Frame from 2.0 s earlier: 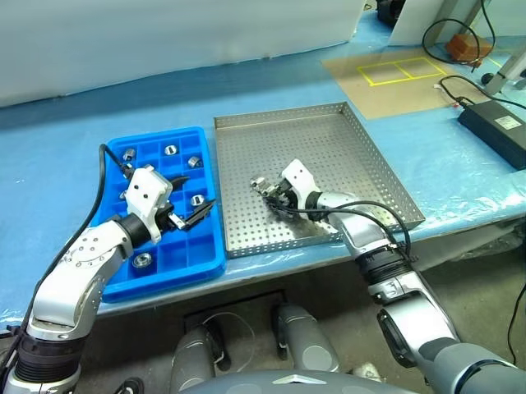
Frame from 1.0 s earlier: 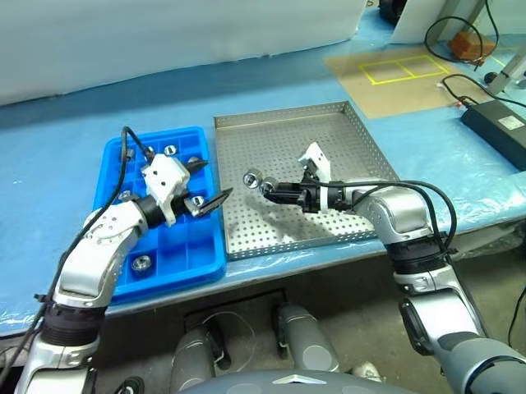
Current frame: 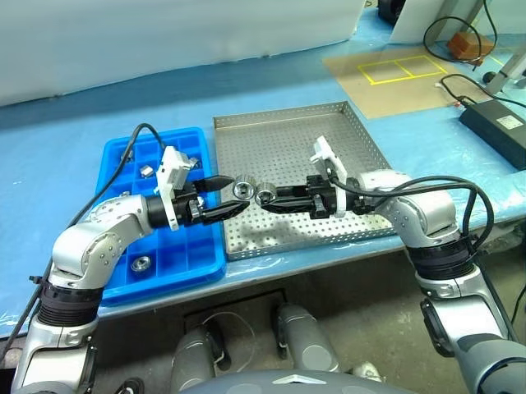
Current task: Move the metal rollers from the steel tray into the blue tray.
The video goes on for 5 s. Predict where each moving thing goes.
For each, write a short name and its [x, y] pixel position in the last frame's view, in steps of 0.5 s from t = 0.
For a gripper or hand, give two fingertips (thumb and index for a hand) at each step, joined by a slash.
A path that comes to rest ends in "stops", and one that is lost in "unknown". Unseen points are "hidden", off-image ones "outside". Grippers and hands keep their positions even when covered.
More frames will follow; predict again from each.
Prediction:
metal roller: [244, 187] [241, 190] [241, 190] [242, 187] [241, 185] [242, 180] [242, 182] [247, 192] [252, 196] [238, 201] [194, 205]
metal roller: [265, 194] [263, 197] [263, 196] [263, 195] [261, 191] [273, 189] [290, 180] [305, 175] [301, 175] [290, 166] [291, 157]
left gripper: [235, 179]/[250, 203] [240, 177]/[254, 200] [247, 178]/[257, 201] [245, 180]/[254, 192] [244, 178]/[252, 189] [246, 175]/[254, 183] [247, 177]/[254, 186] [251, 188]/[258, 198] [255, 192]/[262, 202] [240, 195]/[248, 208] [196, 198]/[207, 211]
right gripper: [265, 190]/[260, 206] [262, 193]/[257, 210] [262, 193]/[257, 210] [263, 191]/[258, 207] [261, 188]/[256, 204] [274, 184]/[269, 197] [292, 175]/[286, 186] [309, 170]/[300, 180] [308, 174]/[297, 186] [301, 173]/[290, 189] [278, 171]/[269, 187]

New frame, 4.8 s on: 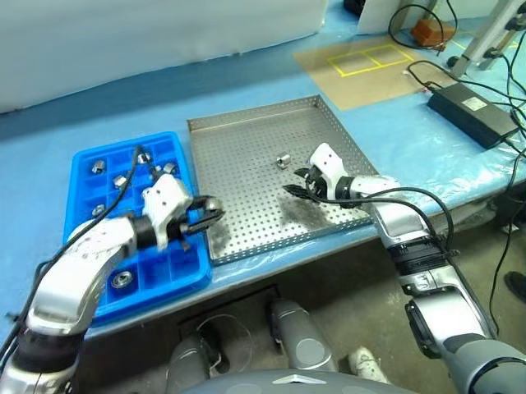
metal roller: [213, 205] [166, 206] [152, 204] [173, 207] [194, 218] [193, 221] [186, 221] [186, 220] [183, 221] hidden hidden
metal roller: [284, 160] [302, 151] [310, 139] [305, 128] [301, 124] hidden hidden hidden hidden [248, 118] [237, 119]
left gripper: [215, 198]/[224, 213] [167, 198]/[182, 209] [152, 196]/[166, 207] [172, 199]/[185, 210] [192, 201]/[208, 216] [183, 164]/[206, 183] [171, 128]/[200, 142] [172, 116]/[201, 124] [180, 103]/[210, 106] [200, 106]/[230, 110] [203, 111]/[232, 116]
right gripper: [293, 172]/[283, 187] [254, 170]/[247, 188] [241, 171]/[236, 189] [244, 171]/[240, 190] [248, 169]/[243, 188] [253, 146]/[242, 162] [259, 111]/[242, 122] [274, 106]/[254, 116] [285, 101]/[262, 110] [296, 121]/[271, 131] [306, 132]/[283, 142]

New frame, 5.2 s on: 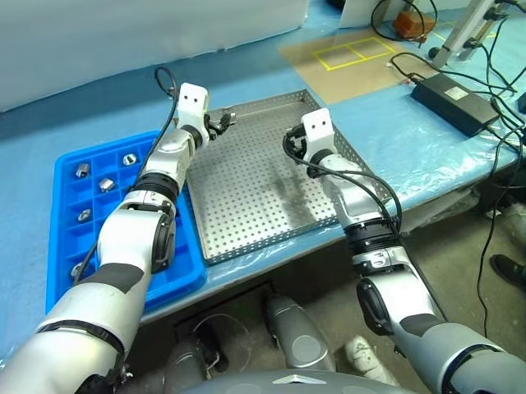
metal roller: hidden hidden hidden [186, 219] [202, 213] [209, 211] [206, 211] stops
metal roller: [230, 119] [211, 120] hidden [284, 121] [311, 122] [322, 123] [320, 122] [320, 122] [320, 122] hidden hidden
left gripper: [201, 110]/[230, 114] [192, 96]/[227, 97] [173, 107]/[210, 108] [140, 114]/[179, 110] [120, 117]/[161, 114] [110, 123]/[151, 122] [89, 109]/[131, 108] [60, 112]/[104, 104] [76, 114]/[120, 109] [104, 112]/[146, 113] [161, 117]/[200, 123]
right gripper: [309, 129]/[285, 138] [316, 123]/[289, 131] [285, 118]/[256, 128] [261, 109]/[231, 118] [252, 110]/[222, 119] [254, 106]/[224, 114] [270, 89]/[241, 98] [291, 83]/[260, 89] [290, 80]/[259, 87] [297, 79]/[265, 85] [288, 94]/[261, 106]

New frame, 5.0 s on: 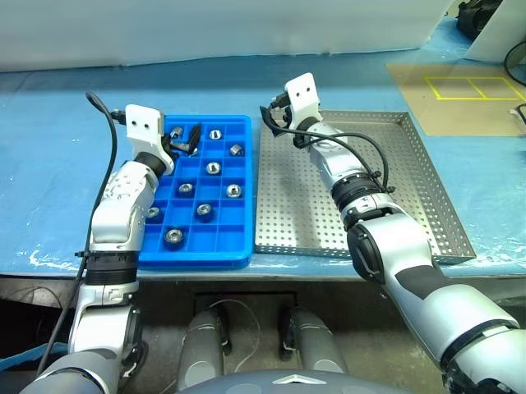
metal roller: [205, 211] [203, 211] [205, 211] [205, 211] [203, 211] [193, 214] [183, 218] stops
metal roller: hidden hidden [316, 123] [315, 123] [315, 123] hidden hidden hidden hidden [245, 145] [243, 163]
left gripper: [161, 117]/[200, 123] [178, 126]/[210, 139] [191, 134]/[221, 150] [196, 131]/[226, 148] [196, 123]/[227, 141] [201, 124]/[229, 142] [204, 119]/[233, 136] [198, 122]/[228, 140] [193, 121]/[224, 139] stops
right gripper: [288, 94]/[261, 106] [288, 112]/[265, 139] [270, 126]/[254, 159] [261, 124]/[245, 155] [262, 122]/[245, 152] [272, 122]/[253, 151] stops
human hand: outside outside outside outside outside outside outside outside [302, 126]/[291, 117] [277, 143]/[263, 127] [254, 175]/[238, 157]

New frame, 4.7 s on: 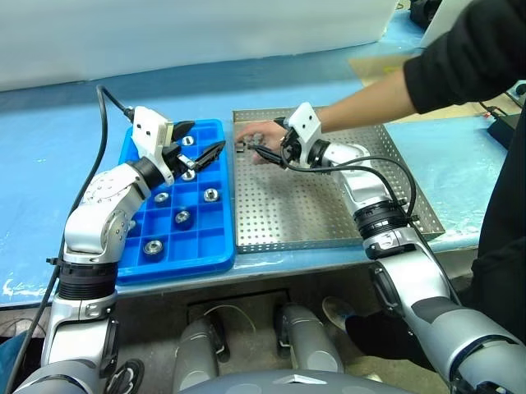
metal roller: [182, 218] [183, 218] [184, 218] [185, 218] [185, 218] [186, 217] [185, 217] [186, 217] [193, 215] stops
metal roller: [241, 146] [244, 173] [248, 201] [266, 206] [278, 189] [275, 190] [272, 189] [246, 178] [239, 207] [231, 231] [223, 235]
left gripper: [196, 122]/[225, 141] [194, 122]/[223, 140] [192, 121]/[222, 139] [191, 121]/[221, 139] [191, 122]/[221, 140] [193, 121]/[223, 138] [191, 148]/[221, 167] [145, 175]/[179, 194] [136, 184]/[172, 205] [143, 191]/[178, 213] [148, 192]/[181, 214]
right gripper: [274, 120]/[252, 147] [270, 123]/[249, 150] [265, 126]/[245, 154] [262, 133]/[245, 162] [267, 144]/[252, 173] [275, 166]/[263, 194] [271, 178]/[259, 198] [244, 169]/[236, 188] [235, 196]/[231, 219] [228, 219]/[225, 244] [215, 213]/[212, 238]
human hand: [253, 161]/[236, 141] [254, 185]/[239, 168] [255, 209]/[243, 195] [281, 214]/[272, 202] [311, 197]/[307, 187] outside outside outside outside outside outside

